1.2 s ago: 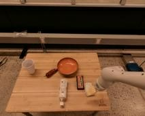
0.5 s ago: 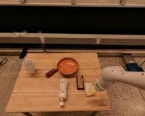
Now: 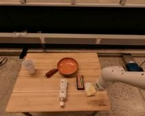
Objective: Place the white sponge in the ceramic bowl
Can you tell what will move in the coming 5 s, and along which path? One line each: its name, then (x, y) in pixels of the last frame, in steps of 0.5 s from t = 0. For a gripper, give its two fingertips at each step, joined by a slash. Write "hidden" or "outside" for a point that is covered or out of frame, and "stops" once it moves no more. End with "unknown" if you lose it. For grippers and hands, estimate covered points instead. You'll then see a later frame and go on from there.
white sponge: (89, 89) (89, 89) (89, 89) (89, 89) (89, 89) (89, 89) (89, 89) (89, 89) (89, 89) (89, 89) (89, 83)
robot's right gripper: (87, 94)/(99, 88) (87, 94)/(99, 88) (87, 94)/(99, 88) (87, 94)/(99, 88) (86, 96)/(98, 89) (84, 97)/(96, 89) (83, 97)/(95, 89) (82, 98)/(93, 89) (85, 98)/(93, 91) (90, 95)/(92, 94) (94, 90)/(94, 89)

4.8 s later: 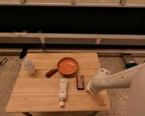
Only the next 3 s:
white sponge: (90, 86) (88, 78) (82, 72) (74, 69) (66, 65) (66, 66) (68, 68)
robot's right gripper: (92, 92)/(93, 92) (93, 85)/(93, 84) (80, 77)/(81, 77) (69, 73)/(70, 73) (64, 73)/(68, 69) (65, 72)/(74, 64) (68, 73)/(76, 64)

